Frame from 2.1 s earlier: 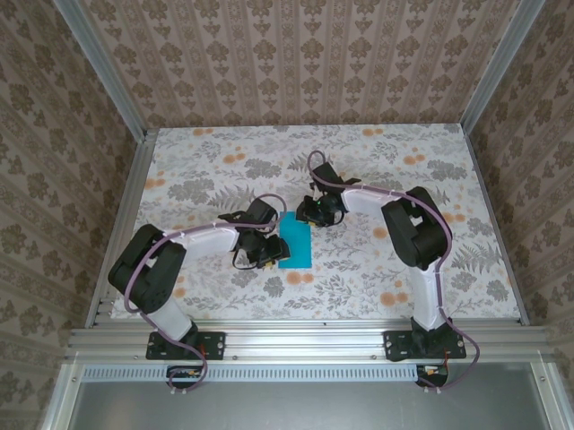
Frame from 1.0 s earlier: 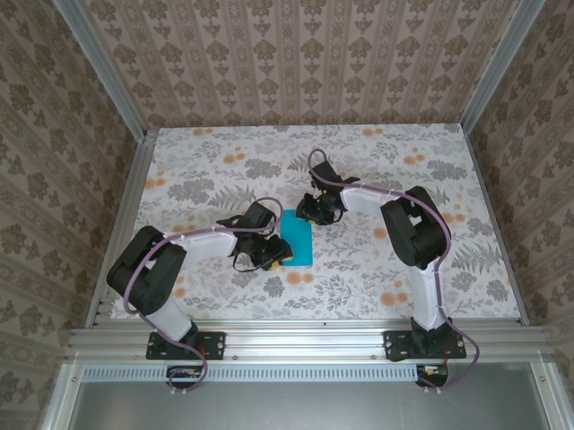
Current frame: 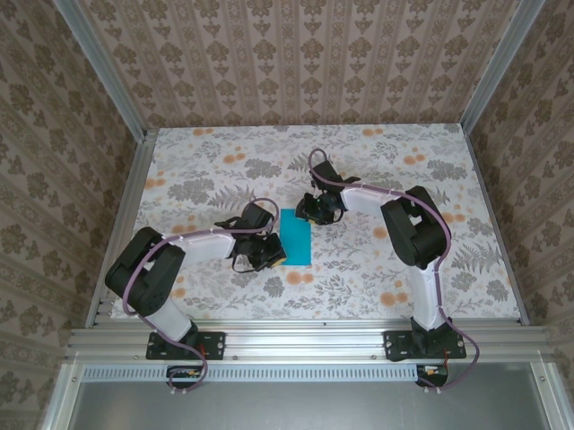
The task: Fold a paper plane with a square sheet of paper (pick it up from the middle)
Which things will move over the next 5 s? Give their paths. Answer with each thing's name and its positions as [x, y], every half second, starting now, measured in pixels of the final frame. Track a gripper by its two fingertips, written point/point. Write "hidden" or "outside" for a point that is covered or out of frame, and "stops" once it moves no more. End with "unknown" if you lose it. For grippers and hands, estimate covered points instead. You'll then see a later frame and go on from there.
robot's left gripper: [282, 260]/[283, 259] [276, 252]/[276, 252] [274, 253]/[280, 250] [288, 247]/[296, 243] [290, 246]/[292, 245] [289, 247]/[289, 247] [288, 248]/[288, 248] [288, 247]/[288, 247] [284, 246]/[285, 246] [280, 257]/[280, 257] [280, 258]/[281, 258]
robot's right gripper: [299, 217]/[307, 220] [298, 214]/[304, 216] [298, 229]/[303, 230] [297, 229]/[302, 231] [297, 226]/[301, 228] [295, 243]/[302, 246] [293, 249]/[299, 251] [291, 246]/[293, 247] [297, 246]/[297, 246] [306, 244]/[306, 244] [305, 237]/[306, 237]

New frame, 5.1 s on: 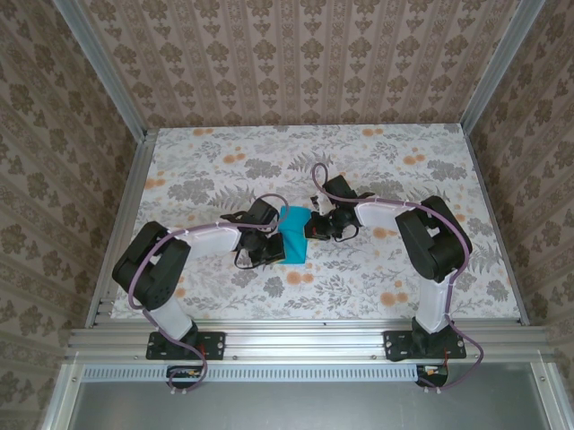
robot's left gripper: [281, 258]/[281, 258] [284, 250]/[285, 250] [291, 240]/[296, 237] [288, 245]/[294, 242] [287, 247]/[293, 244] [287, 248]/[296, 244] [287, 248]/[295, 245] [287, 248]/[295, 245] [287, 246]/[295, 243] [299, 235]/[301, 234] [298, 240]/[299, 240]

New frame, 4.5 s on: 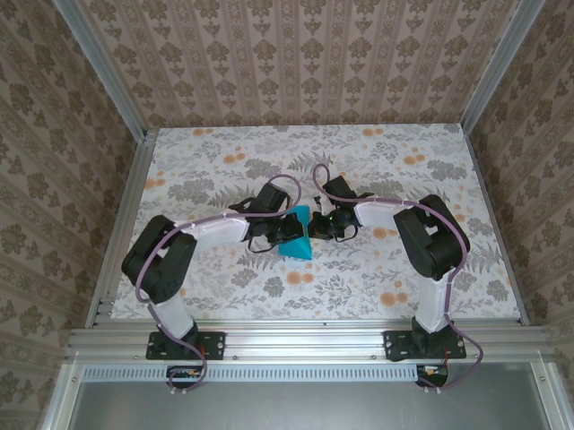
robot's left gripper: [299, 235]/[301, 234] [298, 241]/[299, 240] [296, 244]/[297, 244] [296, 244]/[296, 244] [295, 244]/[296, 244] [295, 244]/[296, 244] [295, 245]/[295, 244] [294, 245]/[294, 244] [294, 245]/[294, 245] [287, 244]/[289, 243] [290, 240]/[294, 238]
robot's right gripper: [310, 235]/[310, 236] [310, 235]/[310, 236] [310, 235]/[310, 236] [309, 235]/[311, 236] [309, 224]/[314, 225] [304, 249]/[308, 249] [306, 256]/[309, 256] [306, 256]/[309, 256] [302, 257]/[303, 257] stops

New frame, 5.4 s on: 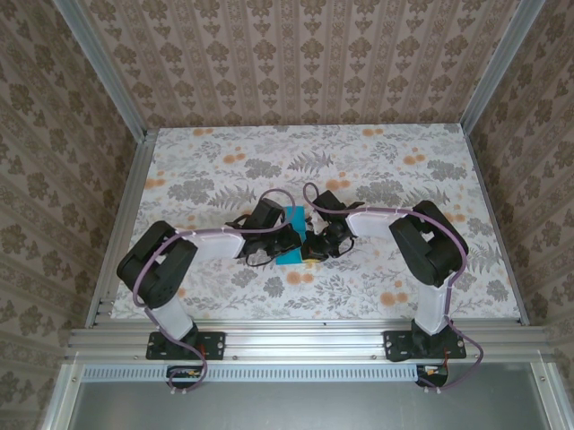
robot's left gripper: [298, 245]/[300, 244] [296, 248]/[296, 248] [296, 248]/[296, 248] [291, 244]/[292, 244] [279, 235]/[280, 235] [277, 224]/[279, 223] [282, 240]/[283, 240] [282, 240]/[282, 240] [283, 239]/[283, 239] [282, 239]/[283, 239] [281, 239]/[287, 235]
robot's right gripper: [303, 261]/[304, 261] [302, 259]/[304, 259] [303, 256]/[305, 257] [305, 258]/[306, 259] [305, 258]/[307, 259] [305, 258]/[307, 259] [305, 258]/[307, 258] [298, 245]/[300, 245] [293, 248]/[296, 249] [304, 258]/[306, 258] [314, 243]/[320, 243]

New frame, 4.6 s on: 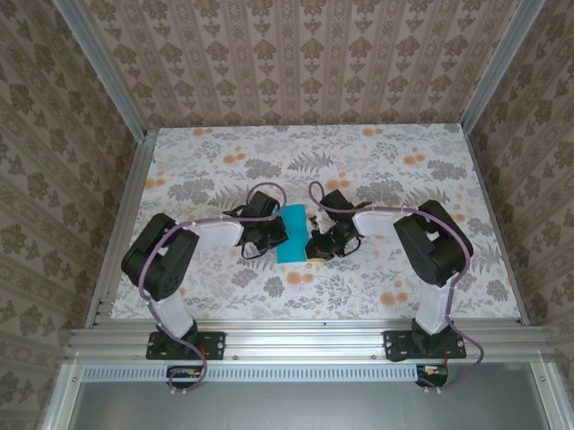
turquoise folded paper: [291, 234] [291, 234] [291, 234] [290, 234] [290, 233] [290, 232] [269, 217] [237, 207] [239, 213] [259, 220] [278, 221]
robot's left gripper: [283, 239]/[283, 239] [280, 236]/[289, 231] [275, 240]/[284, 235] [278, 240]/[287, 234] [282, 238]/[290, 233] [287, 232]/[289, 231] [275, 218]/[275, 218] [235, 202]/[236, 202] [257, 215]/[258, 215] [277, 224]/[281, 225] [293, 212]/[310, 215]
robot's right gripper: [307, 260]/[309, 260] [311, 233]/[318, 234] [297, 229]/[302, 230] [300, 234]/[305, 234] [300, 232]/[304, 233] [299, 232]/[303, 233] [324, 200]/[340, 206] [351, 205]/[375, 214] [368, 206]/[390, 219] [370, 209]/[393, 222] [365, 212]/[386, 225]

